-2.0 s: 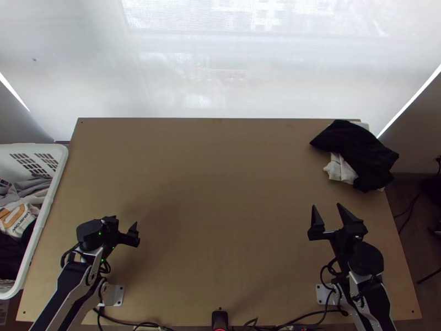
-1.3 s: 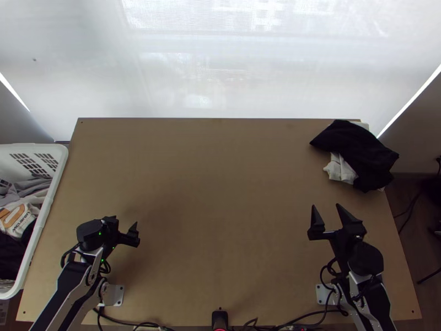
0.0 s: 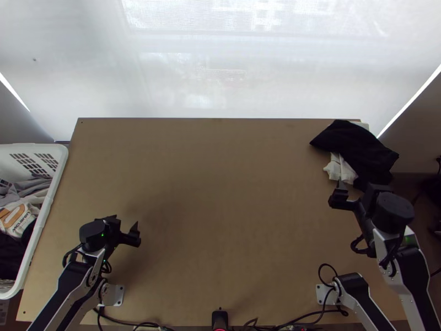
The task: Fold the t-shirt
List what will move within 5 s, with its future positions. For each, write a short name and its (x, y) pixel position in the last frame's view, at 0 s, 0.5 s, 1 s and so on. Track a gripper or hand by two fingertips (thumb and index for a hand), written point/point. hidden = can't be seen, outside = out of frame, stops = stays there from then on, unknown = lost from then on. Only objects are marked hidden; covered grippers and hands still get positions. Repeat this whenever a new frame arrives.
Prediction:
white t-shirt with orange print: (17, 215) (17, 215) (17, 215) (17, 215) (17, 215) (17, 216) (14, 215) (12, 214) (9, 194) (28, 121) (125, 137)
black garment with white logo: (10, 254) (10, 254) (10, 254) (10, 254) (10, 254) (10, 254) (10, 252) (10, 250) (11, 235) (18, 178) (84, 163)
robot's left gripper: (117, 216)/(139, 223) (86, 223)/(111, 221) (56, 175)/(77, 160) outside/(7, 151) outside outside outside outside outside outside (76, 92)/(77, 92)
robot's right gripper: (336, 179)/(367, 183) (335, 173)/(365, 179) (336, 173)/(365, 180) (336, 174)/(366, 181) (337, 174)/(367, 181) (338, 175)/(367, 183) (339, 176)/(369, 185) (339, 178)/(368, 187) (340, 180)/(369, 189) (340, 182)/(369, 192) (343, 184)/(372, 194)

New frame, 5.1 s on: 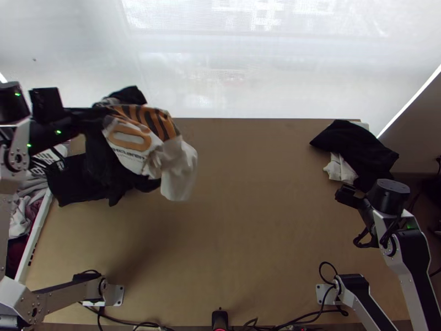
white t-shirt with orange print: (148, 145) (195, 209) (191, 214) (189, 212) stops
black garment with white logo: (100, 162) (131, 189) (134, 190) (134, 190) (134, 190) (134, 190) (131, 189) (103, 183) (49, 186) (18, 208) (16, 218)
robot's left gripper: (103, 108)/(104, 108) (186, 187)/(187, 188) (194, 212)/(203, 221) (164, 181)/(182, 192) (129, 184)/(147, 192) (126, 190)/(138, 195) (121, 182)/(121, 182) (25, 124)/(25, 124) outside outside outside
robot's right gripper: (344, 184)/(372, 194) (346, 186)/(375, 197) (349, 190)/(377, 203) (350, 193)/(377, 206) (349, 194)/(376, 207) (349, 194)/(376, 207) (349, 195)/(376, 208) stops

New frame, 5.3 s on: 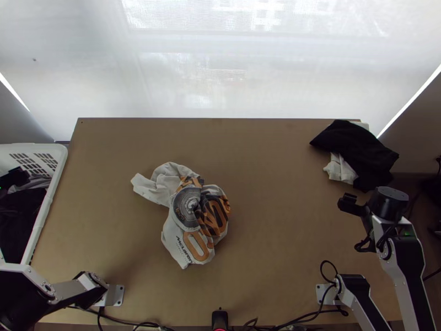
white t-shirt with orange print: (187, 211) (187, 211) (187, 211) (187, 211) (187, 211) (187, 211) (187, 211) (186, 211) (189, 200) (193, 183) (193, 180)
robot's left gripper: outside/(22, 173) (81, 179)/(106, 179) (109, 194)/(132, 197) (123, 191)/(145, 194) (136, 185)/(149, 187) (144, 179)/(144, 179) (140, 178)/(140, 178) (131, 178)/(148, 181) (139, 187)/(143, 187) (132, 162)/(132, 162) (106, 131)/(106, 131)
robot's right gripper: (348, 193)/(378, 203) (335, 186)/(364, 191) (284, 190)/(309, 182) (234, 198)/(254, 182) (219, 204)/(238, 186) (203, 225)/(220, 203) (194, 237)/(207, 218) (198, 226)/(199, 225) (200, 218)/(201, 217) (216, 185)/(217, 184) (246, 147)/(247, 146)

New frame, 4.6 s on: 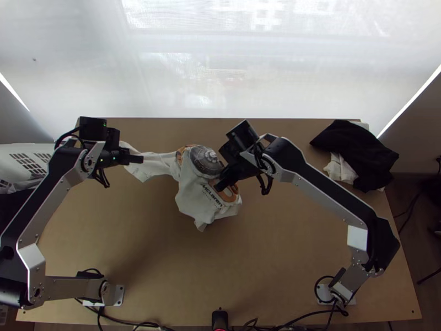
white t-shirt with orange print: (194, 180) (193, 180) (192, 179) (191, 180) (190, 181) (191, 182) (187, 172) (172, 137) (138, 119) (141, 158) (141, 162)
robot's left gripper: (128, 155)/(128, 155) (101, 128)/(101, 128) (97, 134)/(97, 134) (97, 132)/(97, 132) (101, 135)/(101, 135) (102, 135)/(102, 135) (90, 122)/(90, 122) (26, 84)/(26, 84) outside outside outside
robot's right gripper: (220, 177)/(221, 176) (252, 144)/(253, 143) (255, 172)/(271, 158) (250, 202)/(266, 183) (260, 196)/(276, 180) (266, 189)/(273, 182) (274, 155)/(274, 155) (297, 97)/(298, 97) (318, 66)/(319, 65) (321, 60)/(322, 59) (291, 99)/(292, 99)

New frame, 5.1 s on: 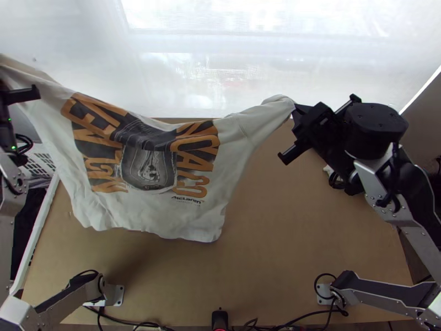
white t-shirt with orange print: (141, 161) (179, 159) (191, 167) (190, 168) (190, 168) (190, 168) (190, 168) (190, 167) (201, 154) (210, 141) (208, 131)
hand on the left: outside (162, 328)/(158, 323) (193, 323)/(190, 318) outside outside outside outside outside outside outside outside
robot's left gripper: outside (106, 54)/(106, 54) (165, 84)/(174, 88) (173, 128)/(192, 139) (190, 185)/(205, 203) (200, 218)/(209, 241) (207, 218)/(215, 241) (211, 219)/(211, 219) (182, 168)/(182, 168) (124, 120)/(124, 120) (46, 72)/(46, 72)
robot's right gripper: (289, 103)/(290, 103) (295, 124)/(295, 124) (303, 142)/(303, 142) (298, 152)/(298, 151) (297, 152)/(297, 152) (297, 151)/(298, 150) (297, 153)/(298, 153) (299, 150)/(300, 150) (310, 137)/(310, 137) (331, 113)/(332, 113) (379, 80)/(380, 80)

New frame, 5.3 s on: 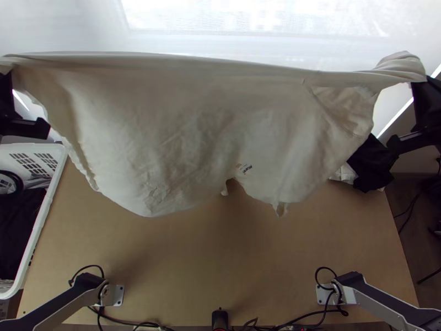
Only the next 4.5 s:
white t-shirt with orange print: (207, 124) (212, 162) (217, 200) (214, 195) (211, 190) (208, 185) (206, 179) (204, 177) (202, 175) (201, 174)
robot's left gripper: outside outside outside (77, 139)/(77, 139) (121, 132)/(121, 132) (128, 124)/(128, 124) (135, 123)/(135, 123) (137, 125)/(137, 125) (138, 123)/(138, 123) (132, 120)/(132, 120)
robot's right gripper: (418, 69)/(419, 69) outside outside (389, 120)/(390, 119) (308, 109)/(309, 109) (280, 105)/(281, 105) (271, 102)/(271, 102) (268, 107)/(268, 107) (264, 107)/(264, 107) (262, 106)/(262, 106)

